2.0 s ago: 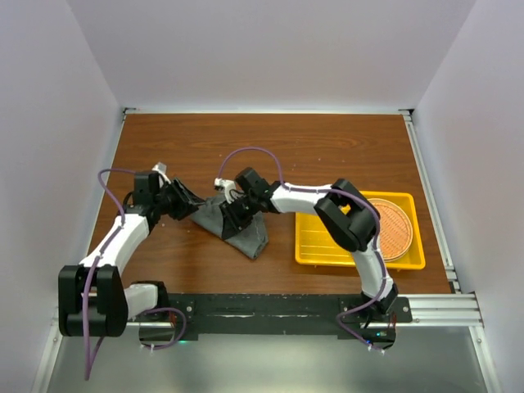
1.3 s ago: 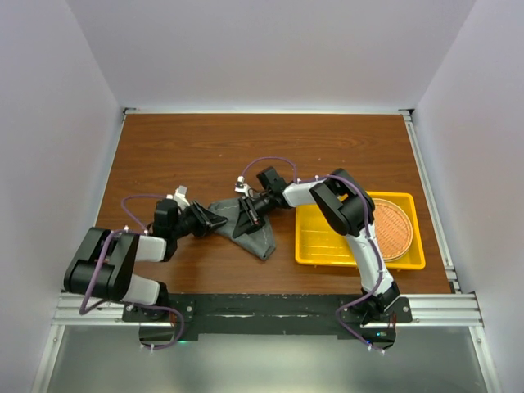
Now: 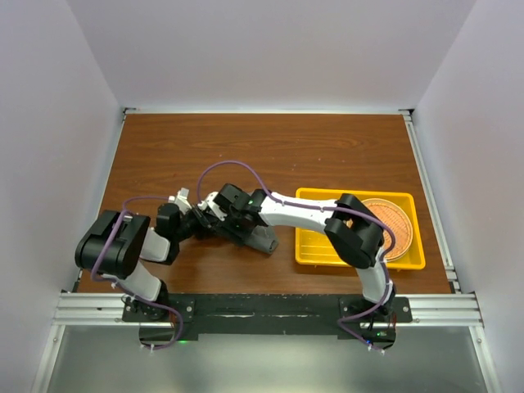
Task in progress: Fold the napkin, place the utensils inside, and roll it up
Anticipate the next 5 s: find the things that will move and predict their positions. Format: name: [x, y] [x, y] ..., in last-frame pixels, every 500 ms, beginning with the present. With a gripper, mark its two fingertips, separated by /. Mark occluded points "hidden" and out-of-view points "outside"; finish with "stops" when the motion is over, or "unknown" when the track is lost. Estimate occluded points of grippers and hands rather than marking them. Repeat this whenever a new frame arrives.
gray cloth napkin: [243, 223] [243, 217] [246, 213] [247, 212] [247, 213] [247, 214] [246, 214] [242, 214] [239, 216] [238, 221] [240, 222]
robot's left gripper: [226, 222]/[226, 221] [214, 200]/[221, 194] [214, 197]/[221, 191] [234, 211]/[234, 210] [236, 214]/[236, 214] [236, 213]/[236, 213] [236, 212]/[236, 212] [226, 210]/[227, 209] [216, 203]/[217, 202] [224, 208]/[225, 208] [224, 212]/[225, 211]
robot's right gripper: [236, 242]/[244, 228] [241, 225]/[241, 225] [244, 221]/[245, 221] [245, 222]/[245, 222] [245, 221]/[251, 220] [244, 223]/[258, 207] [242, 229]/[254, 212] [243, 224]/[246, 220] [233, 228]/[235, 227] [234, 231]/[239, 230] [246, 231]/[253, 227]

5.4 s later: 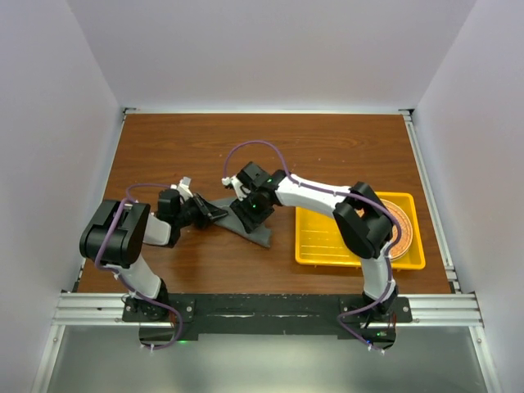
gray cloth napkin: [241, 222] [238, 225] [235, 229] [234, 232] [233, 234] [235, 234] [237, 234] [236, 235] [235, 235] [237, 234] [241, 233]
robot's left gripper: [226, 213]/[226, 212] [225, 214]/[226, 213] [223, 215]/[225, 213] [200, 208]/[205, 204] [213, 215]/[217, 211] [219, 218]/[221, 216] [218, 219]/[220, 217] [217, 220]/[219, 218] [217, 221]/[218, 218] [206, 211]/[211, 205] [216, 209]/[220, 204]
robot's right gripper: [248, 231]/[258, 221] [231, 238]/[240, 221] [231, 230]/[234, 226] [222, 234]/[225, 232] [227, 241]/[229, 241] [228, 239]/[233, 240] [247, 240]/[256, 236] [241, 244]/[253, 229] [231, 243]/[238, 229] [231, 236]/[233, 232] [238, 234]/[240, 233]

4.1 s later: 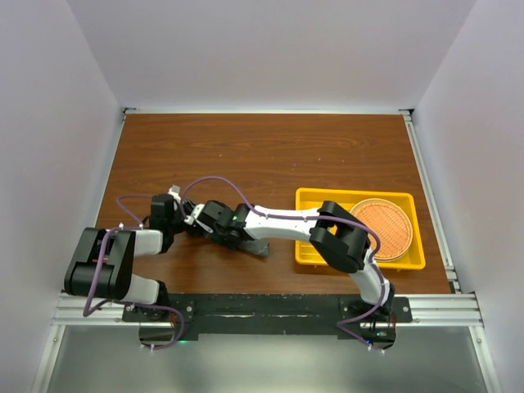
robot's left gripper: [216, 221]/[218, 218] [204, 204]/[209, 199] [222, 212]/[225, 208] [223, 217]/[225, 214] [224, 216]/[226, 213] [224, 215]/[226, 212] [222, 216]/[225, 212] [204, 201]/[210, 195] [215, 212]/[219, 206] stops
robot's right gripper: [232, 242]/[235, 234] [233, 233]/[236, 230] [238, 234]/[240, 234] [240, 232]/[249, 229] [258, 241]/[268, 233] [239, 239]/[250, 222] [238, 235]/[241, 228] [229, 231]/[231, 229] [234, 235]/[236, 234] [239, 232]/[249, 227] [251, 243]/[262, 232]

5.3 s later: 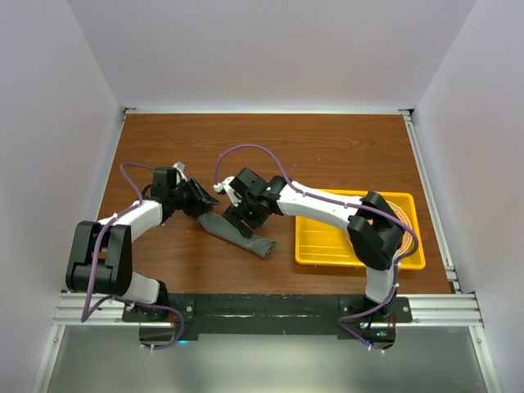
gray cloth napkin: [235, 233] [235, 232] [235, 229] [241, 220] [244, 221] [245, 228] [245, 229] [246, 230] [246, 230] [245, 229] [240, 223]
robot's left gripper: [212, 207]/[217, 202] [200, 200]/[206, 195] [198, 200]/[203, 194] [207, 193]/[211, 188] [234, 194]/[238, 190] [235, 208]/[238, 204] [235, 208]/[238, 204] [235, 207]/[238, 204] [235, 208]/[238, 204] [233, 207]/[236, 203] [224, 180]/[227, 176]
robot's right gripper: [243, 235]/[256, 219] [226, 245]/[236, 225] [233, 235]/[238, 224] [236, 224]/[239, 221] [238, 226]/[241, 226] [238, 225]/[243, 227] [248, 227]/[260, 225] [249, 228]/[264, 215] [234, 231]/[249, 215] [239, 227]/[243, 222] [236, 222]/[240, 220]

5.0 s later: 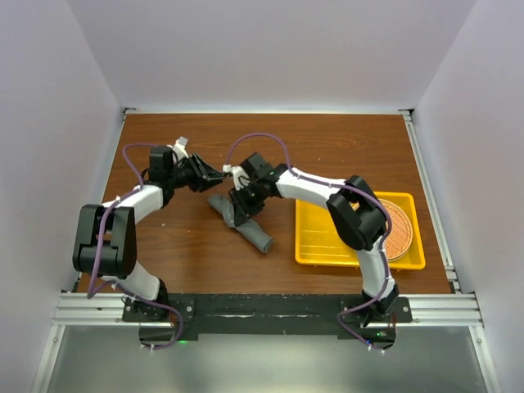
gray cloth napkin: [240, 223] [243, 228] [248, 233] [246, 233] [244, 233] [243, 235] [243, 237] [243, 239] [244, 241] stops
robot's left gripper: [222, 180]/[225, 176] [239, 196]/[241, 192] [238, 209]/[240, 206] [236, 202]/[239, 199] [233, 200]/[236, 196] [228, 202]/[231, 198] [230, 202]/[233, 198] [234, 205]/[236, 202] [233, 213]/[235, 210] [232, 219]/[234, 217] [232, 219]/[234, 217]
robot's right gripper: [236, 224]/[240, 222] [240, 230]/[243, 230] [241, 233]/[246, 232] [241, 228]/[250, 226] [238, 232]/[246, 229] [236, 229]/[245, 226] [235, 230]/[243, 227] [236, 229]/[239, 228] [235, 230]/[239, 229] [233, 227]/[238, 225] [234, 245]/[237, 244]

